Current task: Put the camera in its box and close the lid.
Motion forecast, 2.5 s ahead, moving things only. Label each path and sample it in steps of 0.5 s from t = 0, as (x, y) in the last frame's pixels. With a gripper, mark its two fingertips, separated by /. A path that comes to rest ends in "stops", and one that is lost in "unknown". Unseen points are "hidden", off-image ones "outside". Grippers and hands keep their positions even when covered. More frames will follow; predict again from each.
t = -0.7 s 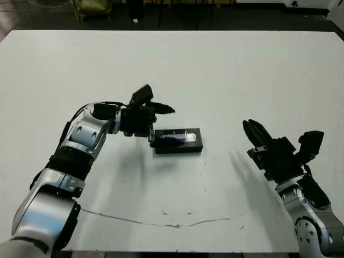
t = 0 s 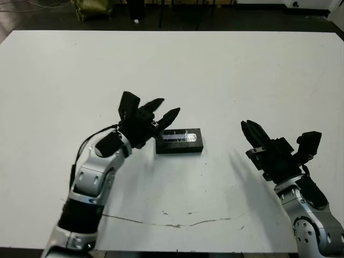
left gripper: (164, 99)/(180, 109) (182, 116)/(187, 118) (180, 125)/(185, 126) (159, 121)/(164, 122) (100, 94)/(106, 95) (63, 81)/(68, 81)
right gripper: (242, 121)/(248, 120) (241, 122)/(247, 121) (241, 123)/(247, 121) (241, 123)/(246, 121) (249, 115)/(256, 114) (263, 104)/(270, 103)

